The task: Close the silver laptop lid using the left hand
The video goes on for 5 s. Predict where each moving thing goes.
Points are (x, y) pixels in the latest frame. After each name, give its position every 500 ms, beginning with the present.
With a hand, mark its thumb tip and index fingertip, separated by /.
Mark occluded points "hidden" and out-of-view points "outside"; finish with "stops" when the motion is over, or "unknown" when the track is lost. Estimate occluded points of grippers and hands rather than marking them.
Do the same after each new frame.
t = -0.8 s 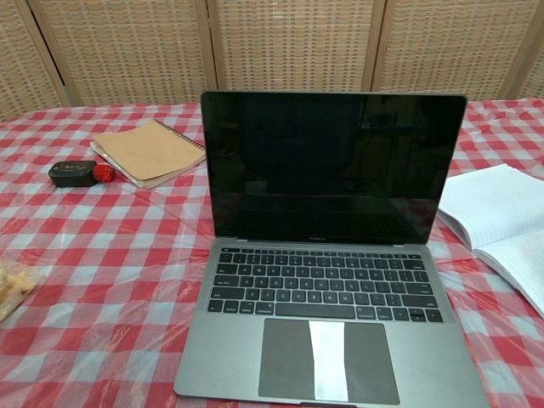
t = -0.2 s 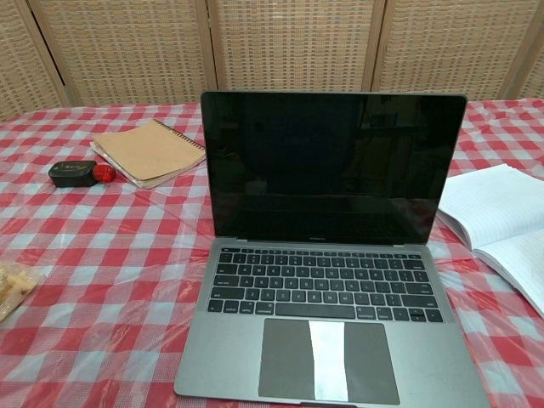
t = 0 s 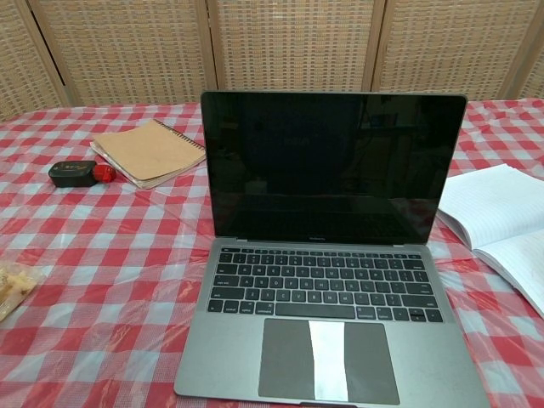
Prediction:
silver laptop lid: (330, 166) (330, 166) (330, 166) (330, 166) (330, 166) (330, 166) (330, 166) (330, 166) (331, 167) (333, 176) (334, 190)
five-fingered robot hand: outside outside outside (17, 147)/(73, 37) (112, 29)/(166, 7) (206, 9)/(256, 23) (288, 24)/(333, 55) (323, 40)/(359, 87) (337, 44)/(363, 104) (347, 57)/(367, 124) (358, 79)/(375, 153)

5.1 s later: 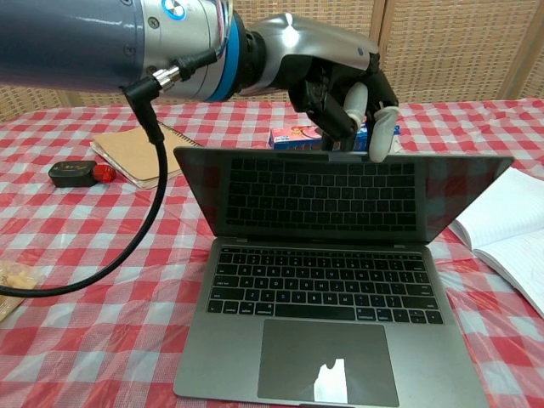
silver laptop lid: (335, 195) (336, 212) (337, 224) (339, 244) (337, 272) (332, 305) (329, 325) stops
five-fingered robot hand: (360, 84)/(377, 160) (349, 114)/(372, 190) (339, 138)/(368, 212) (326, 169)/(369, 232) (321, 209)/(366, 270) (318, 255)/(355, 317) (310, 292)/(343, 354) (312, 249)/(365, 252) (176, 194)/(225, 94) outside outside

